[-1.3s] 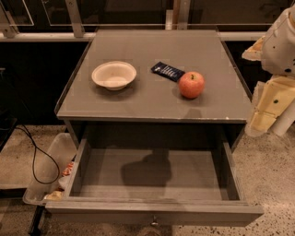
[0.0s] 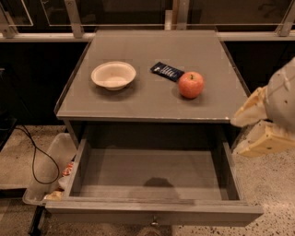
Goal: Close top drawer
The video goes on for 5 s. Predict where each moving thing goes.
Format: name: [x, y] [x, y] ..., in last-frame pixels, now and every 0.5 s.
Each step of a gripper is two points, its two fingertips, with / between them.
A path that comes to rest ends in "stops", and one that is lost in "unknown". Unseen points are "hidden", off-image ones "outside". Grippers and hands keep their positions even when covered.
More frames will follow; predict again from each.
robot gripper with yellow fingers: [231, 122]/[235, 152] [234, 150]/[237, 169] [234, 168]/[235, 180] [231, 188]/[231, 198] [227, 214]/[227, 221] [220, 213]/[220, 219] [211, 211]/[211, 217] [204, 211]/[203, 217] [202, 212]/[201, 218] [202, 214]/[201, 221] [202, 220]/[202, 227]

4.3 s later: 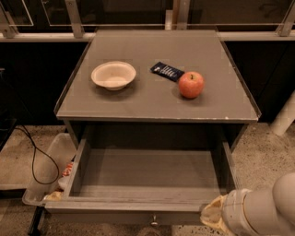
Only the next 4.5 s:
grey top drawer: [154, 178] [154, 178] [154, 178] [154, 178] [154, 166] [154, 153] [154, 149] [154, 147] [155, 144] [155, 142]
robot gripper with yellow fingers: [201, 212]/[201, 219] [202, 218]/[202, 225] [202, 223]/[203, 231] [202, 220]/[207, 234] [202, 199]/[204, 234] [197, 183]/[192, 224] [191, 180]/[188, 196] [190, 175]/[189, 178] [191, 171]/[190, 175] [192, 169]/[191, 173]

